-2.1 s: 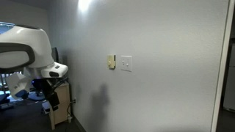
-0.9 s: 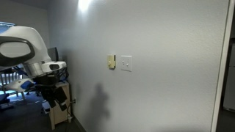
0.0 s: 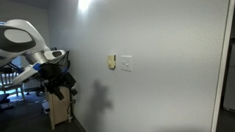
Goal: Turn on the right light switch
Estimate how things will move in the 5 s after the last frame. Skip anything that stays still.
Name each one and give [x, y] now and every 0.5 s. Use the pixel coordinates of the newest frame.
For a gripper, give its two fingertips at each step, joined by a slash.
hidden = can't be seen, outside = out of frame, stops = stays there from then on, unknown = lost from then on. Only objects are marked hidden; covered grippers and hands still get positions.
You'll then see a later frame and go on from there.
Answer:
gripper: [75, 93]/[63, 98] [86, 90]/[74, 96] [98, 83]/[85, 92] [103, 75]/[92, 86] [103, 75]/[91, 86] [107, 75]/[97, 87] [111, 71]/[103, 83] [115, 66]/[109, 79] [120, 68]/[115, 79] [124, 56]/[120, 68] [122, 57]/[118, 69]

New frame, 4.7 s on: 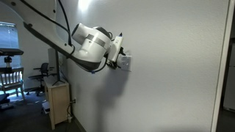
gripper: [123, 56]/[119, 68] [120, 62]/[116, 73] [122, 72]/[117, 82] [123, 68]/[119, 78] [125, 64]/[122, 74] [125, 66]/[121, 76] [125, 66]/[121, 76] [125, 66]/[120, 76] [123, 71]/[118, 81] [126, 72]/[121, 82] [127, 69]/[123, 79]

